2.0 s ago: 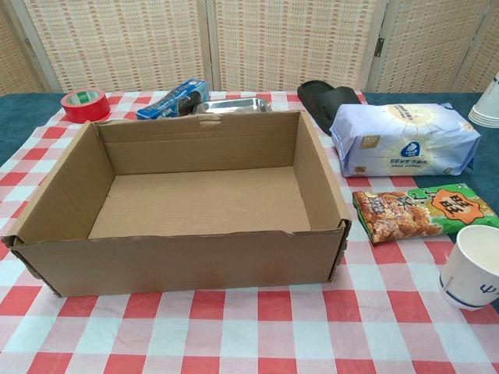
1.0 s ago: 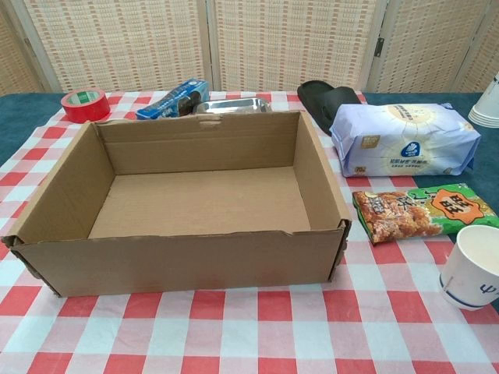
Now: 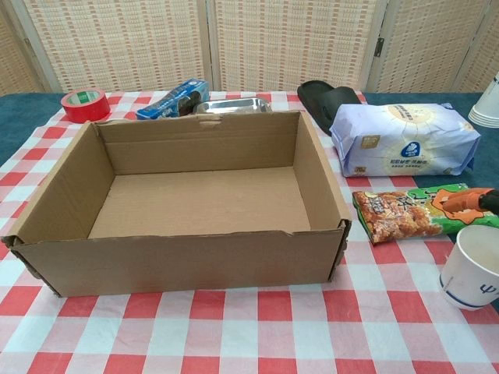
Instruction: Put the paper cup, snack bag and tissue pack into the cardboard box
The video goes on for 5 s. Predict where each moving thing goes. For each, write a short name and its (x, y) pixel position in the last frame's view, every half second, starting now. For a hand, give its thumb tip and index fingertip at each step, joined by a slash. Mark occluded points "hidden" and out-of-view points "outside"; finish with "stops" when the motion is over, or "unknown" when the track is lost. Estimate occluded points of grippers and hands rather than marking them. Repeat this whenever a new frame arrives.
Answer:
white paper cup: (476, 267) (476, 267) (478, 261) (480, 245) (442, 131) (283, 98) (185, 175) (156, 195) (153, 191) (152, 198) (151, 206)
robot hand with orange fingertips: (497, 300)/(444, 206) (495, 307)/(435, 233) (488, 290)/(455, 240) (483, 268)/(465, 225) (434, 157)/(420, 108) (270, 117)/(259, 65) (220, 149)/(189, 70) (333, 129)/(285, 36) (446, 173)/(398, 89) (463, 218)/(418, 143) (446, 233)/(404, 164)

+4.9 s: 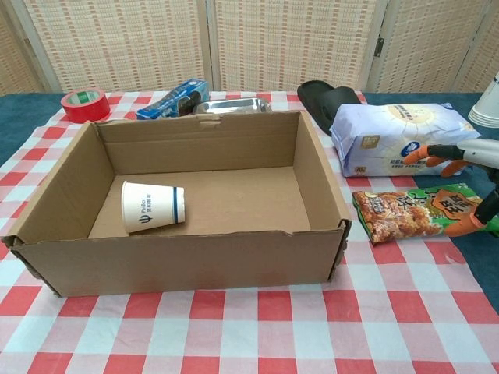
white paper cup: (151, 206) (151, 202) (153, 192) (151, 197) (151, 204) (151, 197) (153, 193) (152, 199) (151, 202) (151, 198) (152, 197)
green and orange snack bag: (426, 213) (426, 213) (426, 212) (446, 210) (456, 180) (425, 48) (257, 48) (249, 100) (246, 158) (251, 199) (251, 199)
robot hand with orange fingertips: (447, 231)/(405, 162) (441, 238)/(400, 173) (434, 239)/(398, 185) (426, 226)/(419, 189) (435, 189)/(444, 158) (391, 56)/(413, 16) (227, 46)/(246, 6) (222, 89)/(214, 21) (232, 113)/(208, 27) (285, 104)/(249, 18) (424, 110)/(379, 43)

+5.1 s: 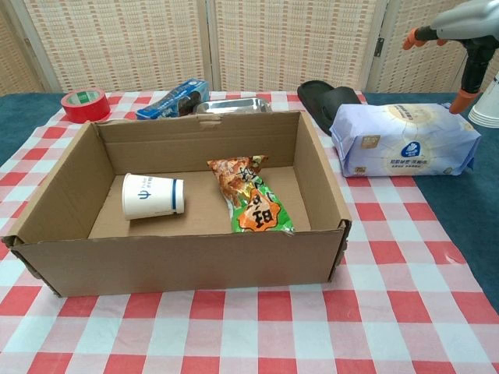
white paper cup: (152, 196) (151, 202) (151, 199) (152, 196) (151, 199) (151, 200) (151, 198) (151, 199) (143, 188) (138, 181) (137, 180)
lavender tissue pack: (404, 140) (404, 140) (404, 140) (404, 141) (405, 124) (367, 89) (270, 56) (228, 112) (207, 174) (203, 186) (203, 186)
robot hand with orange fingertips: (452, 111)/(405, 48) (453, 129)/(413, 68) (425, 149)/(388, 94) (404, 163)/(371, 109) (395, 143)/(373, 97) (357, 111)/(335, 57) (263, 82)/(241, 16) (225, 139)/(197, 66) (212, 139)/(171, 57) (342, 74)/(308, 10) outside

